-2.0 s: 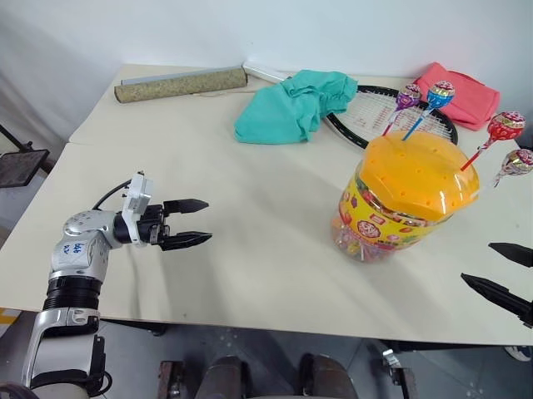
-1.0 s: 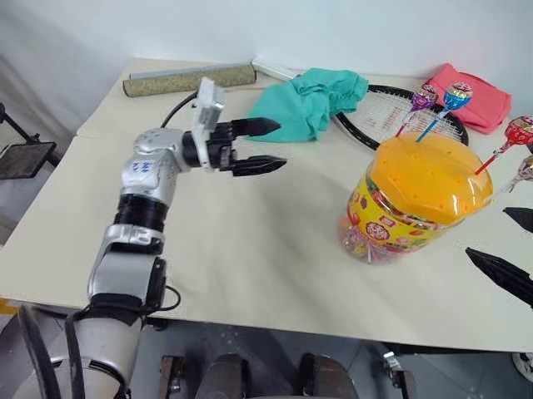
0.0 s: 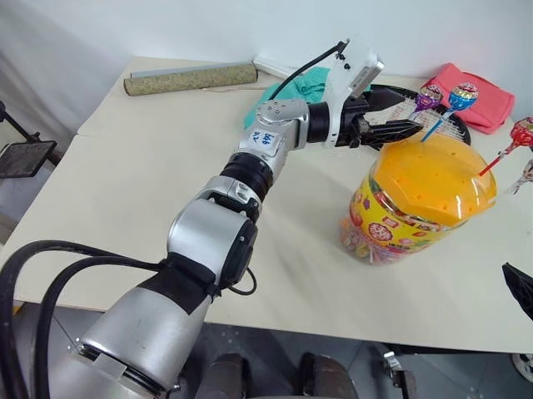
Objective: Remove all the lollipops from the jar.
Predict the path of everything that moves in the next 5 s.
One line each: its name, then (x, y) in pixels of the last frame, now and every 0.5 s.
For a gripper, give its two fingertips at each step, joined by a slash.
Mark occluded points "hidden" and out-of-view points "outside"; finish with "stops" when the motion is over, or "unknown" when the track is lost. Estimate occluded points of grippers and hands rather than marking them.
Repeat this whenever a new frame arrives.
purple lollipop: (423, 106) (422, 79) (312, 73) (214, 170) (195, 191) (199, 190) (199, 190) (199, 190) hidden (195, 191) (195, 191)
blue lollipop: (454, 107) (446, 103) (449, 106) (445, 105) (448, 105) (456, 108) (454, 109) (455, 94) (417, 41) (243, 111) (167, 165)
left gripper: (406, 98)/(423, 126) (418, 81)/(421, 87) (310, 79)/(311, 84) (213, 171)/(214, 177) (187, 174)/(189, 181) (270, 139)/(286, 160) (376, 128)/(386, 148) (443, 107)/(446, 115) (409, 53)/(412, 58) (241, 116)/(243, 122) (172, 163)/(174, 171)
right gripper: (531, 226)/(503, 263) (531, 224)/(503, 263) (531, 204)/(502, 241) (531, 197)/(492, 238) (531, 195)/(490, 237) outside outside outside outside outside outside

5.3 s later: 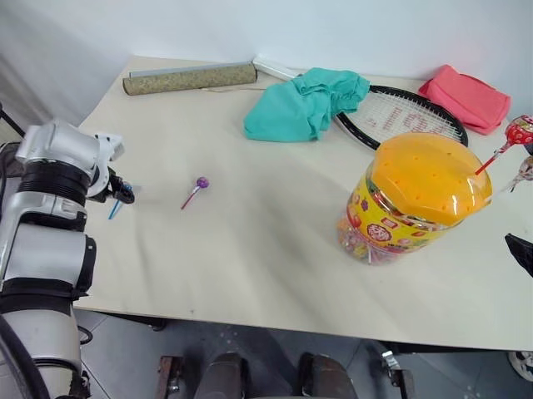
brown and white lollipop: (519, 176) (516, 174) (513, 173) (514, 172) (522, 172) hidden hidden (507, 249) (496, 251) stops
red lollipop: (511, 140) (508, 138) stops
left gripper: (131, 190)/(133, 200) (179, 175)/(178, 196) (240, 162)/(233, 198) (269, 163)/(261, 205) (277, 165)/(267, 209) (276, 162)/(266, 208) (270, 157)/(260, 203) (263, 154)/(254, 201) (257, 141)/(250, 188) (251, 126)/(249, 172) (251, 117)/(252, 163)
right gripper: (531, 197)/(505, 235) (531, 184)/(498, 221) (531, 168)/(491, 200) (530, 164)/(489, 189) (521, 164)/(507, 175) (522, 190)/(517, 194) (527, 233)/(523, 237) (510, 250)/(505, 254) (494, 237)/(491, 244) (511, 172)/(482, 195) (496, 134)/(458, 163)

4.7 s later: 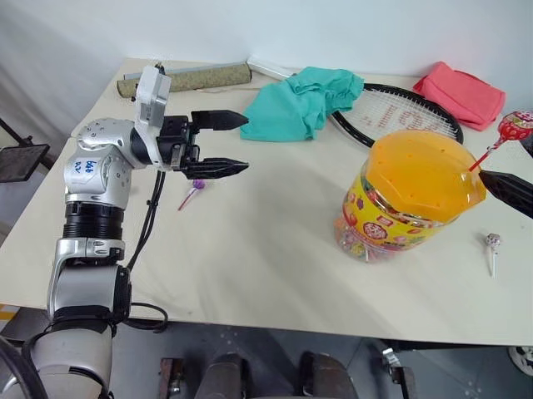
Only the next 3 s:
brown and white lollipop: (493, 251) (493, 251) (493, 251) (493, 251) (487, 244) (487, 244) (504, 253)
red lollipop: (506, 136) (506, 136) (518, 130) hidden hidden (495, 194) (510, 199)
candy jar with orange lid: (409, 195) (409, 195) (416, 196) (416, 196) (408, 193) (408, 193) (425, 196)
left gripper: (249, 121)/(249, 165) (252, 115)/(253, 161) (255, 120)/(256, 168) (260, 124)/(260, 170) (250, 150)/(250, 195) (247, 155)/(249, 200) (250, 188)/(261, 217)
right gripper: (520, 140)/(479, 172) (481, 130)/(444, 157) (466, 124)/(464, 129) outside (520, 197)/(516, 200) (486, 202)/(483, 207) (504, 226)/(470, 240)

